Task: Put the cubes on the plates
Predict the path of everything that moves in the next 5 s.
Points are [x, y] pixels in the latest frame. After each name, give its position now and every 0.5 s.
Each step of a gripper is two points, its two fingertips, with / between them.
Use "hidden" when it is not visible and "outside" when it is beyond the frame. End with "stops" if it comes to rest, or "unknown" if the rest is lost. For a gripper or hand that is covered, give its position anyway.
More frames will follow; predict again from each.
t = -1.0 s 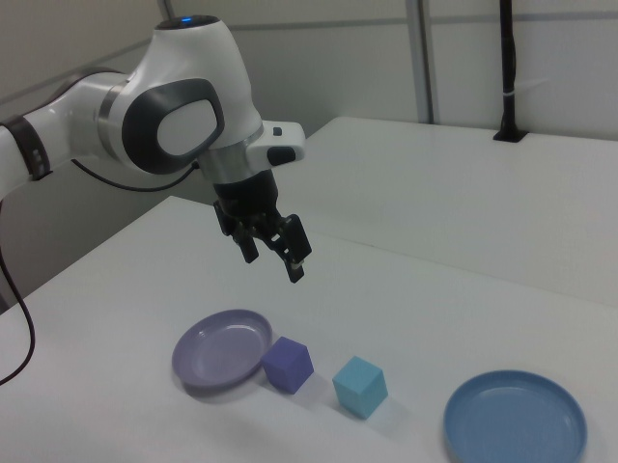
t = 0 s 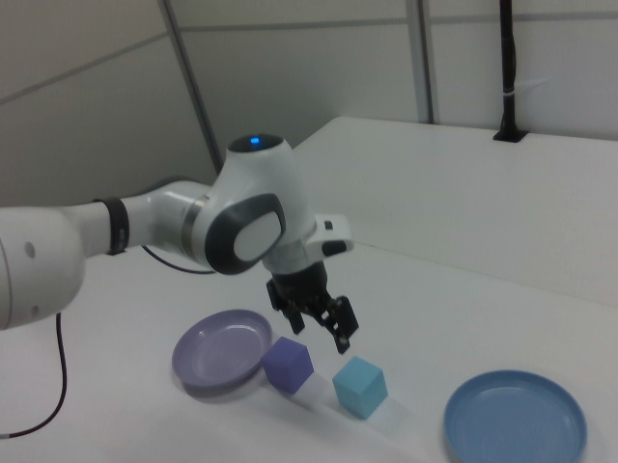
light blue cube: [360, 387] [360, 387] [362, 388] [383, 393] [443, 404] [504, 414] [517, 415] stops
purple cube: [288, 365] [288, 365] [288, 365] [288, 365] [288, 365] [288, 365] [288, 365] [288, 365] [291, 367] [290, 366] [234, 332]
gripper: [344, 350]/[302, 333] [369, 377]/[329, 360] [385, 400]/[347, 384] [394, 398]/[372, 384] [517, 444]/[486, 419] [533, 429]/[499, 398] [498, 393]/[455, 358] [329, 347]/[295, 321] [295, 383]/[263, 363] [304, 380]/[282, 366] [238, 330]/[217, 319]

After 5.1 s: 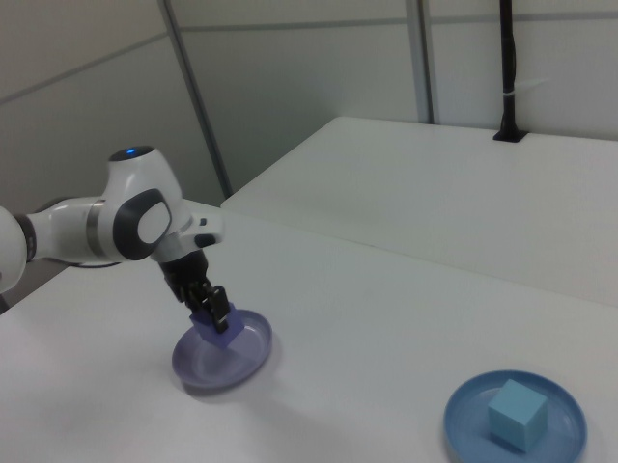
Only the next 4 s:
purple cube: [217, 322] [224, 340] [227, 347] stops
gripper: [224, 329]/[204, 320] [226, 342]/[204, 332] [226, 299]/[198, 285] [257, 266]/[221, 251] [296, 289]/[254, 270] [295, 289]/[253, 271] [296, 291]/[254, 272] stops

